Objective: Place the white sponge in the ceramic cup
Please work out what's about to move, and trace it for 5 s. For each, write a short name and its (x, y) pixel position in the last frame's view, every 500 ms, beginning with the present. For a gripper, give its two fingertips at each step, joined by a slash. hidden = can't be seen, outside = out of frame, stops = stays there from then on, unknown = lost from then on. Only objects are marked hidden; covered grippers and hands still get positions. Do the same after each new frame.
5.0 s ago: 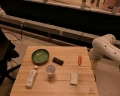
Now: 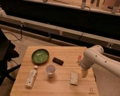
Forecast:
robot's right gripper: (82, 76)/(77, 63) (81, 77)/(76, 64) (80, 78)/(74, 65) (78, 79)/(73, 67) (77, 80)/(72, 68) (77, 80)/(71, 68) (77, 82)/(72, 70) (76, 84)/(71, 71) (75, 84)/(71, 72) (74, 81)/(71, 74) (73, 80)/(71, 75)

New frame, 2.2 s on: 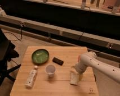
white sponge: (74, 79) (74, 79) (74, 78) (74, 78) (74, 78) (73, 77) (73, 77) (73, 77) (71, 75) (69, 73) (67, 71)
robot's right gripper: (77, 80)/(71, 68) (77, 81)/(71, 69) (76, 83)/(72, 70) (75, 84)/(71, 72) (75, 82)/(71, 71) (73, 80)/(71, 75) (73, 80)/(71, 74) (73, 79)/(71, 74) (72, 76)/(71, 75) (70, 69)/(69, 68) (68, 66)/(68, 65)

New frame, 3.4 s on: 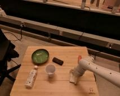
white sponge: (73, 77) (71, 75) (69, 73) (67, 72) (65, 70) (64, 68) (62, 66) (60, 65) (58, 63) (56, 61) (55, 61)
robot's right gripper: (73, 79)/(71, 74) (72, 77)/(72, 75) (70, 70)/(70, 69) (69, 67)/(68, 66) (66, 65)/(66, 65) (64, 64)/(64, 63) (62, 63)/(61, 62) (59, 62)/(58, 62) (56, 62)/(55, 62) (54, 62)/(53, 62) (54, 62)/(53, 62)

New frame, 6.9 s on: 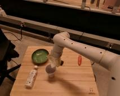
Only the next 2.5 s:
white sponge: (54, 61) (54, 61) (53, 61) (52, 64) (51, 66) (50, 67)
robot's right gripper: (55, 66)/(49, 60) (55, 65)/(49, 60) (56, 66)/(49, 60) (52, 66)/(49, 63) (50, 67)/(48, 66) (53, 70)/(44, 63)

